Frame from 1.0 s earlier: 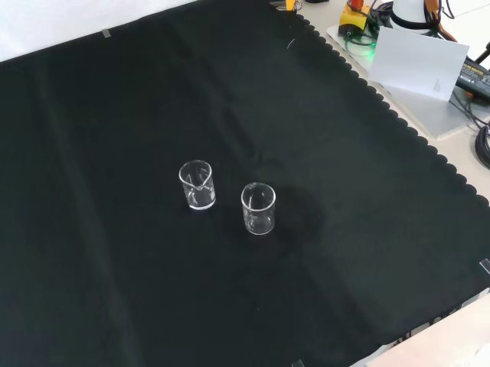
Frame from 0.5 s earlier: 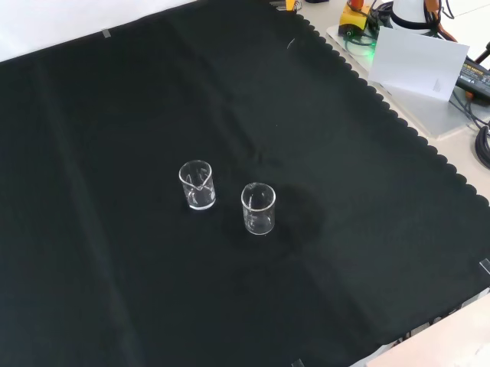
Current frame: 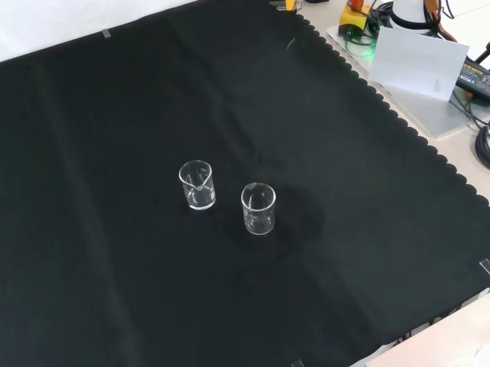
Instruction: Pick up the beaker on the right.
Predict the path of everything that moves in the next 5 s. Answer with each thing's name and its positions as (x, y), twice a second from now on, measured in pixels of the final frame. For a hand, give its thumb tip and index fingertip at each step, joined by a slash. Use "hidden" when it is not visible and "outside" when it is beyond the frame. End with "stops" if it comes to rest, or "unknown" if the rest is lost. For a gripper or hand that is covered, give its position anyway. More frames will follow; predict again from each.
white five-fingered robot hand: outside outside outside (231, 27)/(179, 12) (219, 66)/(163, 55) (215, 86)/(156, 79) (211, 124)/(154, 126) (212, 140)/(156, 148) (215, 149)/(159, 160) (217, 158)/(161, 172) (220, 165)/(164, 181)

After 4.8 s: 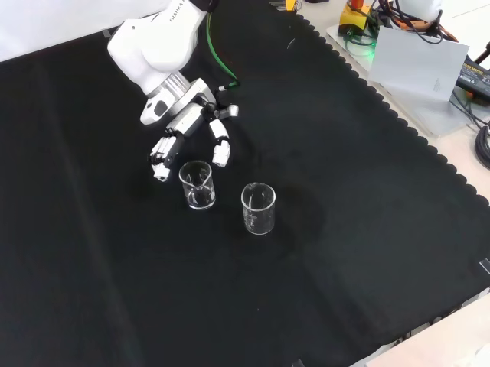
clear glass beaker: (198, 185) (198, 185) (198, 185) (198, 185) (198, 185) (198, 185) (198, 185) (197, 178) (199, 168) (206, 153) (210, 144)
white five-fingered robot hand: (219, 164)/(163, 179) (220, 167)/(165, 183) (220, 173)/(168, 190) (217, 177)/(167, 193) (218, 180)/(168, 196) (218, 183)/(169, 199) (218, 185)/(173, 200) (216, 183)/(179, 195) (218, 178)/(185, 186) (226, 165)/(192, 171) (231, 157)/(196, 161)

